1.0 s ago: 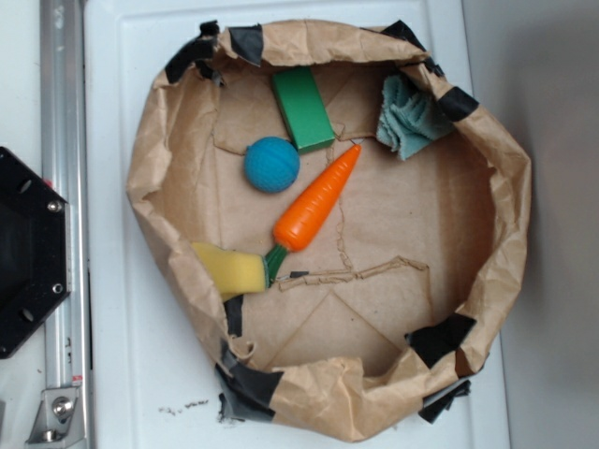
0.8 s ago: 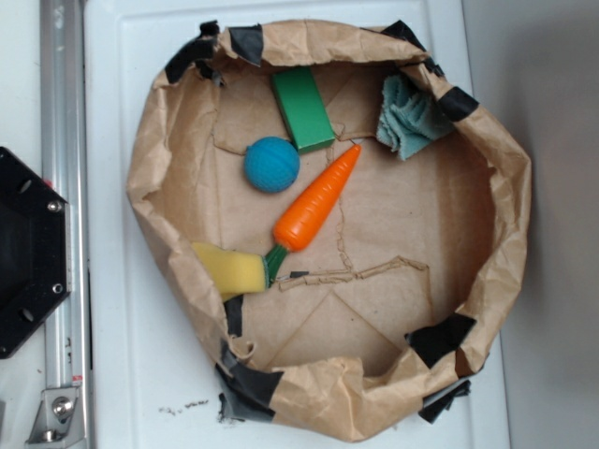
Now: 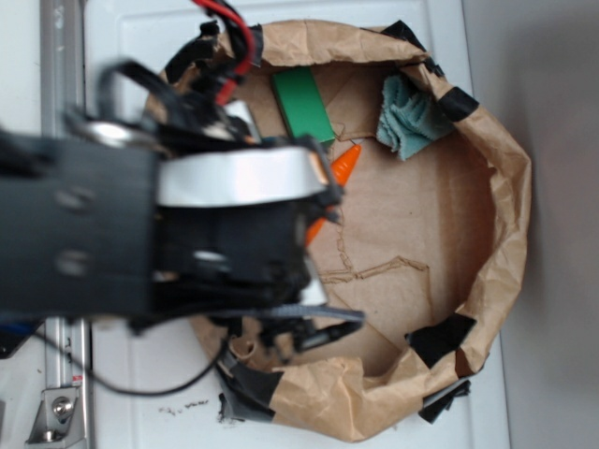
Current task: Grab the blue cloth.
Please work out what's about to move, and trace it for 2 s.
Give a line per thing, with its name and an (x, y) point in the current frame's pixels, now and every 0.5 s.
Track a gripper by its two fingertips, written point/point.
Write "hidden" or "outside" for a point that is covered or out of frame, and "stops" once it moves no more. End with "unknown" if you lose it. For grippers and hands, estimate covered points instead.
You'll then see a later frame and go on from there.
black robot gripper: (243, 120)/(311, 279) (296, 143)/(339, 254) (373, 101)/(402, 189) (399, 86)/(422, 163) (404, 86)/(424, 152)

